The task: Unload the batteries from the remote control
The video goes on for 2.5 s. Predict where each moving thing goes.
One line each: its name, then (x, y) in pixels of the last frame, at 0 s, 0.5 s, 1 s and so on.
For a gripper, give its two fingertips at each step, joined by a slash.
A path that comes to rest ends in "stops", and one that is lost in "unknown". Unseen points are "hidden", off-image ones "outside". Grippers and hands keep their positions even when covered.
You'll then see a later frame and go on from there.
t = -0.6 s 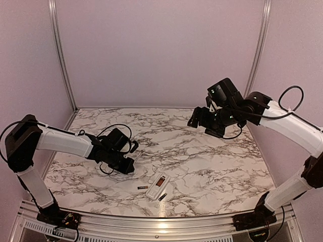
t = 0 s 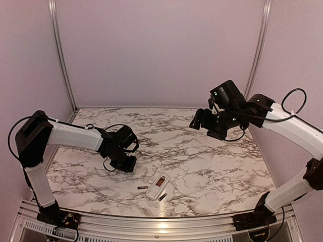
robot's left gripper: (131, 170)/(132, 170) (129, 169)/(136, 171) (126, 160)/(143, 164) (106, 118)/(127, 122) (65, 113)/(87, 117) (51, 111)/(73, 111)
robot's right gripper: (191, 125)/(207, 133) (192, 130)/(209, 137) (195, 126)/(212, 134) (201, 103)/(221, 112) (201, 100)/(220, 110) (205, 101)/(221, 111)

